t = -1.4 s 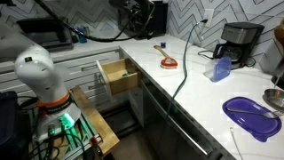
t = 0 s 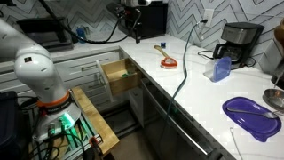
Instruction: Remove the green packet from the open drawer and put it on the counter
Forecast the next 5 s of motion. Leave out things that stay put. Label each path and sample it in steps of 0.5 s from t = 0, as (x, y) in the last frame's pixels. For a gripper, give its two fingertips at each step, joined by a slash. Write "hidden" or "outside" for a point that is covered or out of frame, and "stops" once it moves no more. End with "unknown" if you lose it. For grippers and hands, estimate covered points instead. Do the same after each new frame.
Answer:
gripper: (138, 43)/(131, 37) (126, 44)/(125, 39) (122, 45)/(122, 40) (122, 45)/(123, 40) (120, 53)/(122, 48) (116, 60)/(121, 55) (118, 65)/(122, 59) (118, 68)/(123, 62) (118, 67)/(122, 62) (120, 69)/(124, 64) (124, 72)/(127, 66)

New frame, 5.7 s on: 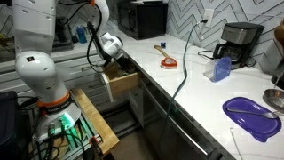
green packet: (126, 76) (126, 76) (126, 75) (125, 73) (123, 70) (121, 60) (121, 50) (132, 44) (144, 49) (148, 54) (150, 56)
gripper: (127, 73)/(129, 69) (129, 73)/(129, 72) (128, 72)/(128, 72) (125, 67)/(125, 67) (122, 64)/(122, 64) (120, 58)/(120, 57) (121, 45)/(121, 44) (132, 37)/(132, 37) (144, 43)/(144, 43) (148, 49)/(148, 49) (153, 54)/(154, 53)

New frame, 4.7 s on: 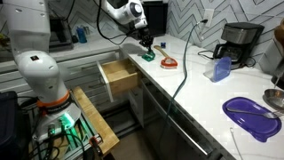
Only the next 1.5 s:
gripper: (151, 52)/(151, 52) (151, 52)/(155, 49) (135, 42)/(141, 36) (128, 37)/(129, 32)

